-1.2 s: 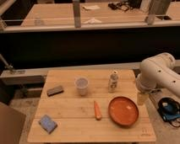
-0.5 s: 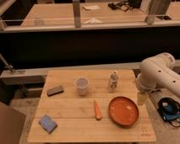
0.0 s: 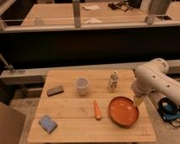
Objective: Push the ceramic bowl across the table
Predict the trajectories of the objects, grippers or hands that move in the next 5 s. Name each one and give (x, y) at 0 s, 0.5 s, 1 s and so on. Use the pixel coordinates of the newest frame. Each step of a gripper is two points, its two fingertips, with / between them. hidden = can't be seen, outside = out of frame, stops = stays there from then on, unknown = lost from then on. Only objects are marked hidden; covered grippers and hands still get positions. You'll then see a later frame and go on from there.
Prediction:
orange ceramic bowl: (123, 111) (123, 111) (123, 111) (123, 111) (123, 111) (122, 109) (119, 106) (115, 101) (112, 99) (111, 98) (110, 97)
robot gripper: (134, 106)/(137, 106) (132, 107)/(135, 108) (130, 108)/(132, 109) (127, 110)/(130, 110) (123, 110)/(126, 110) (120, 107)/(123, 108) (115, 104)/(118, 105) (111, 101)/(114, 102) (105, 97)/(108, 98) (101, 95)/(104, 95) (99, 95)/(102, 96)

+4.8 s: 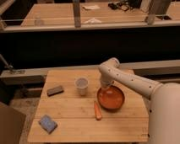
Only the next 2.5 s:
orange ceramic bowl: (111, 97) (109, 97) (107, 96) stops
robot gripper: (100, 95)/(103, 96) (98, 94)/(101, 95) (97, 93)/(99, 94) stops

